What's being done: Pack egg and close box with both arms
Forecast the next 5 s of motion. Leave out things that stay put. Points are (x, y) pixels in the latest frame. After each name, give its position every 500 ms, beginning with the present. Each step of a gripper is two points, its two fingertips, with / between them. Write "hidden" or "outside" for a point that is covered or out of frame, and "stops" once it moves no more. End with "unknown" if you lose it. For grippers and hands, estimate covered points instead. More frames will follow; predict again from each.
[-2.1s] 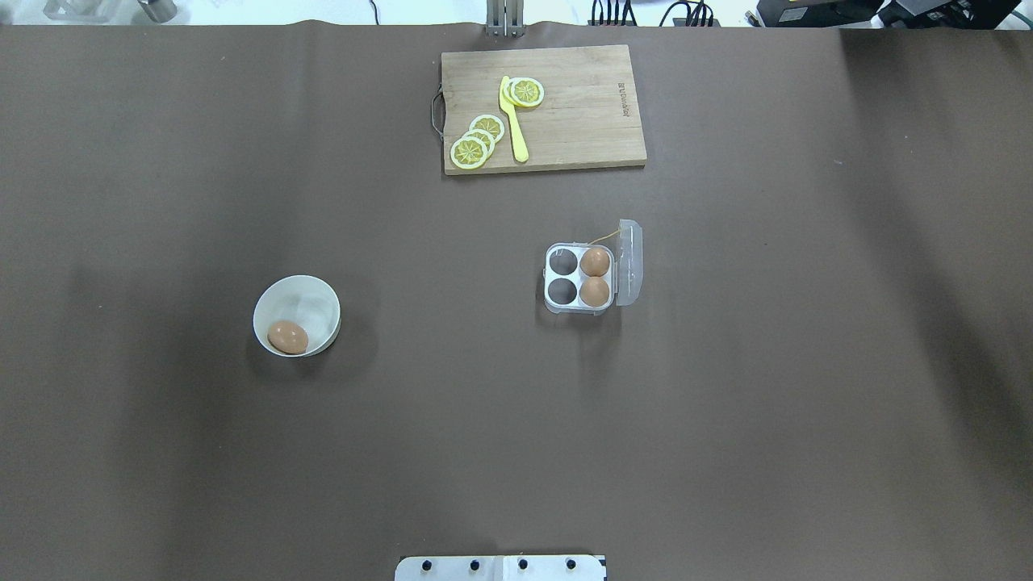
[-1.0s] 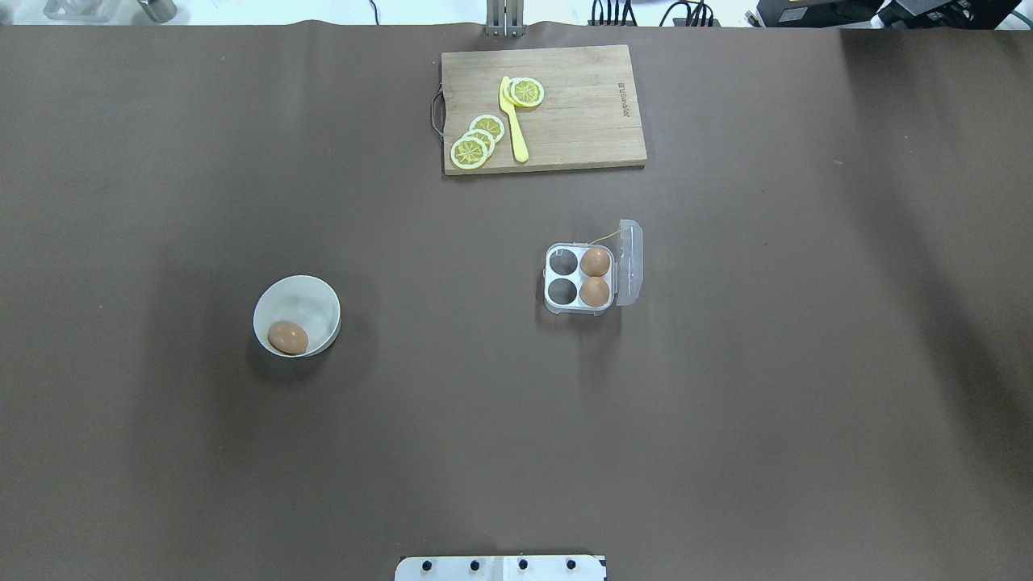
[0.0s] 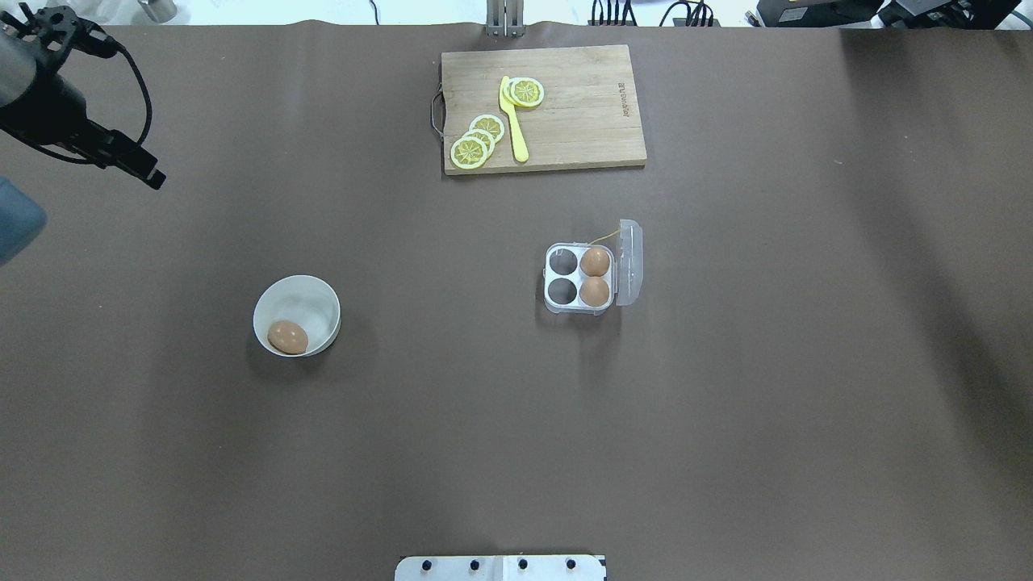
robot's left gripper: (108, 164)/(159, 184) (175, 225)/(224, 244) (224, 268)/(267, 288) (255, 292)/(293, 313) (263, 298)/(302, 319) (264, 307)/(301, 328) (267, 317)/(299, 336) (272, 327)/(303, 345) (278, 335)/(308, 353) (286, 337)/(313, 354) (294, 328)/(318, 343)

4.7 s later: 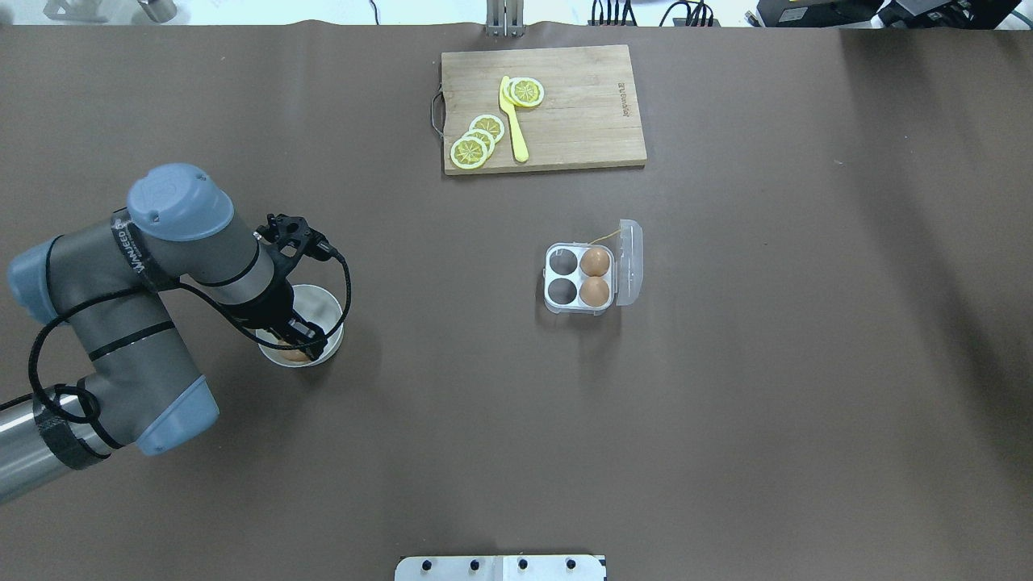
brown egg: (297, 347) (295, 321) (301, 286) (352, 247) (403, 208) (459, 194) (509, 208) (545, 231) (563, 248) (570, 260) (567, 274)
robot's left gripper: (290, 337)/(316, 353) (292, 316)/(316, 331) (293, 275)/(319, 288) (332, 238)/(360, 248) (392, 206)/(420, 210) (450, 186)/(479, 188) (501, 202)/(530, 203) (534, 225)/(563, 226) (550, 246)/(578, 249) (559, 258)/(588, 261) (555, 262)/(584, 265)

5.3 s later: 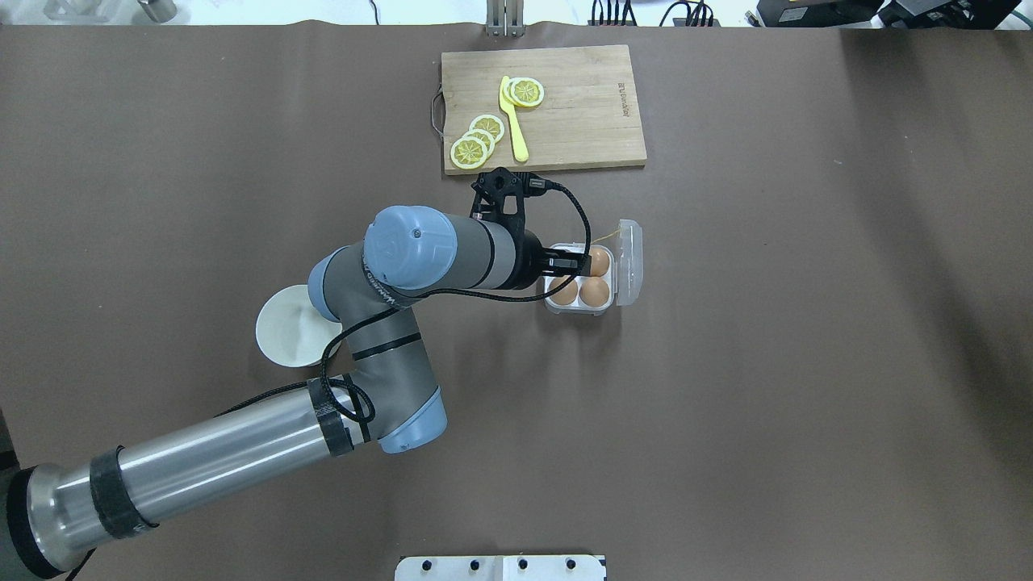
robot's left gripper: (551, 261)/(585, 265) (550, 261)/(584, 265) (510, 231)/(551, 239) (414, 180)/(452, 184) (275, 117)/(308, 119) (191, 110)/(221, 115) (128, 113)/(161, 124) (111, 136)/(144, 147) stops
robot's right gripper: outside outside outside (1022, 133)/outside (937, 155)/(995, 138) (881, 182)/(929, 155) (812, 248)/(842, 219) (748, 316)/(764, 292) (705, 320)/(718, 297) (674, 294)/(688, 271) (655, 279)/(665, 261)

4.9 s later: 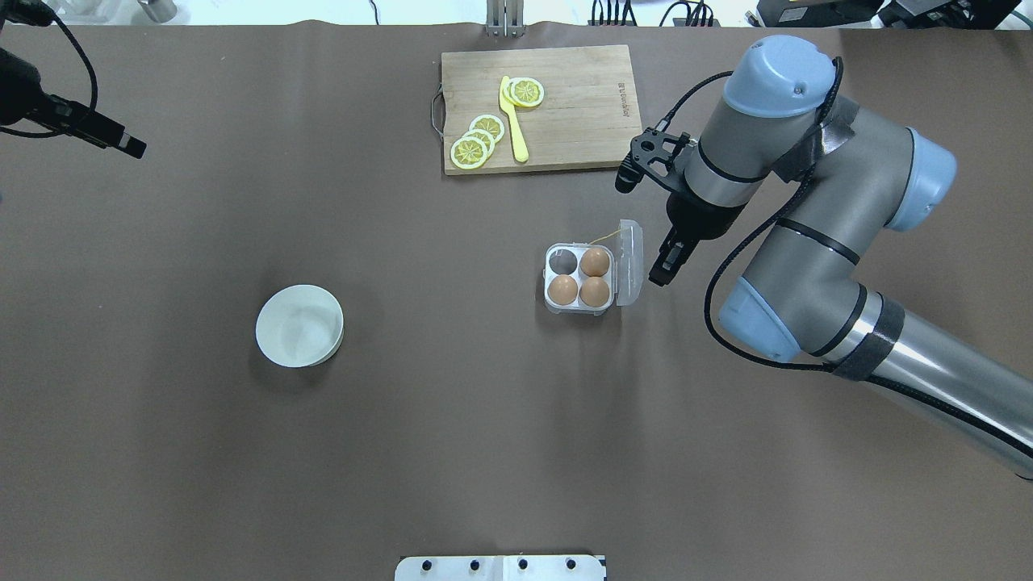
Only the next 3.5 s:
robot's left gripper: (108, 141)/(141, 151) (107, 140)/(140, 150) (103, 141)/(136, 151) (100, 142)/(132, 153) (65, 149)/(100, 161) outside outside outside
robot's right gripper: (656, 280)/(667, 261) (637, 273)/(647, 255) (615, 291)/(625, 271) (614, 286)/(630, 260) (722, 200)/(760, 169) (886, 134)/(941, 122) (960, 125)/(1025, 112) (1012, 133)/outside

